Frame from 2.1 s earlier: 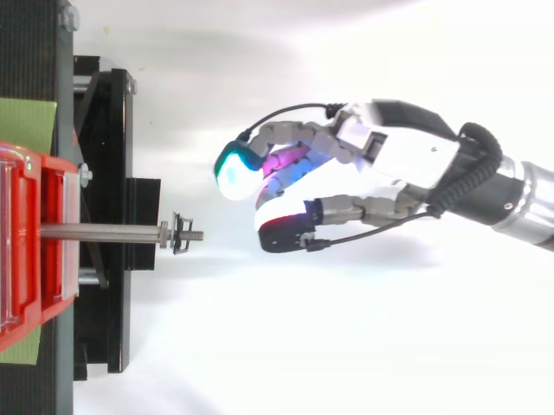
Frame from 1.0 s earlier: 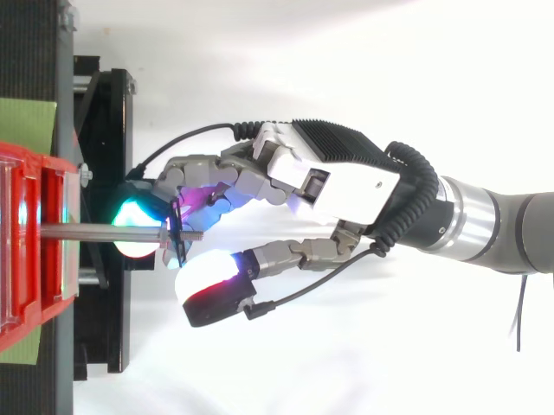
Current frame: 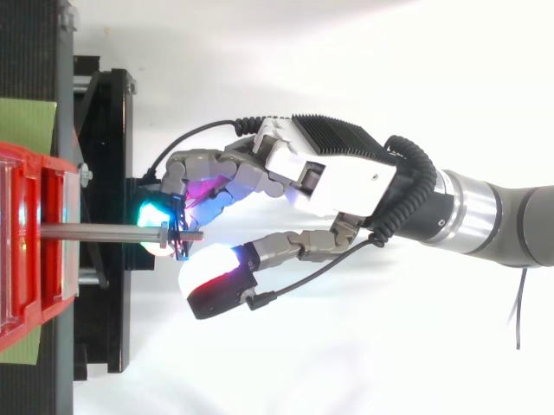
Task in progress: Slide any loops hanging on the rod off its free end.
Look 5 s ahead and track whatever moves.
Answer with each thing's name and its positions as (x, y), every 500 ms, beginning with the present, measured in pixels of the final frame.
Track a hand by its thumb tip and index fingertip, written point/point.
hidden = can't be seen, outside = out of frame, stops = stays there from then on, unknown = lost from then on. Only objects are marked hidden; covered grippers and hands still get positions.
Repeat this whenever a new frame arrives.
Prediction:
black rectangular loop: (181, 227) (181, 228) (184, 226) (188, 224) (186, 225) (177, 230) (183, 238) (186, 238) (204, 232) (225, 225) (225, 216)
black rectangular loop: (178, 227) (179, 228) (180, 232) (181, 236) (179, 240) (171, 242) (180, 247) (186, 245) (204, 239) (226, 233) (228, 229)
black rectangular loop: (177, 225) (179, 226) (182, 224) (184, 222) (181, 222) (167, 224) (178, 231) (182, 229) (201, 224) (221, 215) (221, 208)
robot hand: (182, 285)/(158, 252) (185, 290)/(158, 259) (181, 290)/(158, 268) (177, 290)/(158, 278) (175, 290)/(158, 284) (176, 290)/(159, 284) (190, 283)/(181, 279) (202, 277)/(194, 273) (223, 267)/(219, 264) (242, 257)/(239, 258) (239, 243)/(238, 253)

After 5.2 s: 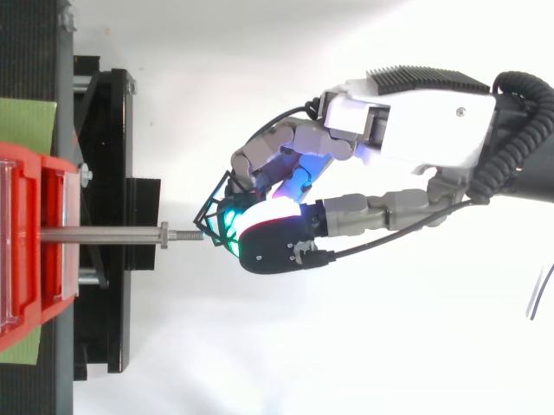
black rectangular loop: (225, 213) (236, 225) (213, 220) (211, 230) (221, 241) (231, 252) (234, 256) (224, 267) (224, 290) (227, 301) (223, 299)
black rectangular loop: (229, 227) (235, 233) (216, 227) (214, 237) (218, 239) (222, 242) (226, 248) (228, 250) (236, 251) (250, 250) (265, 246)
black rectangular loop: (222, 205) (235, 210) (221, 203) (220, 214) (227, 220) (234, 227) (247, 213) (266, 193) (275, 183) stops
robot hand: (238, 237)/(237, 252) (238, 250)/(232, 254) (235, 252)/(214, 246) (229, 244)/(218, 249) (237, 264)/(219, 255) (244, 284)/(219, 262) (242, 282)/(219, 257) (239, 267)/(220, 254) (234, 259)/(220, 255) (238, 256)/(230, 255) (251, 249)/(247, 252)

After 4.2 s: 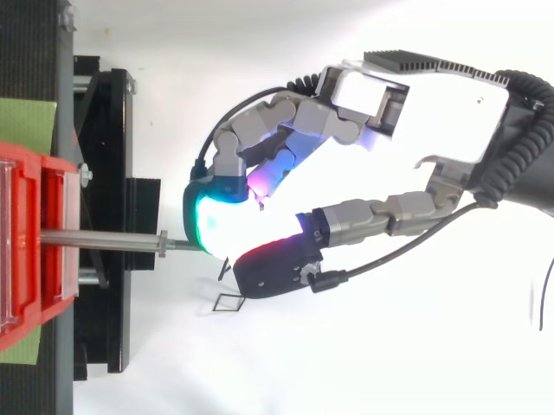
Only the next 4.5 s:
black rectangular loop: (241, 252) (256, 249) (271, 245) (275, 245) (278, 246) stops
robot hand: (231, 260)/(220, 256) (243, 253)/(237, 254) (256, 246)/(254, 251) (260, 246)/(259, 251) (262, 247)/(262, 251) stops

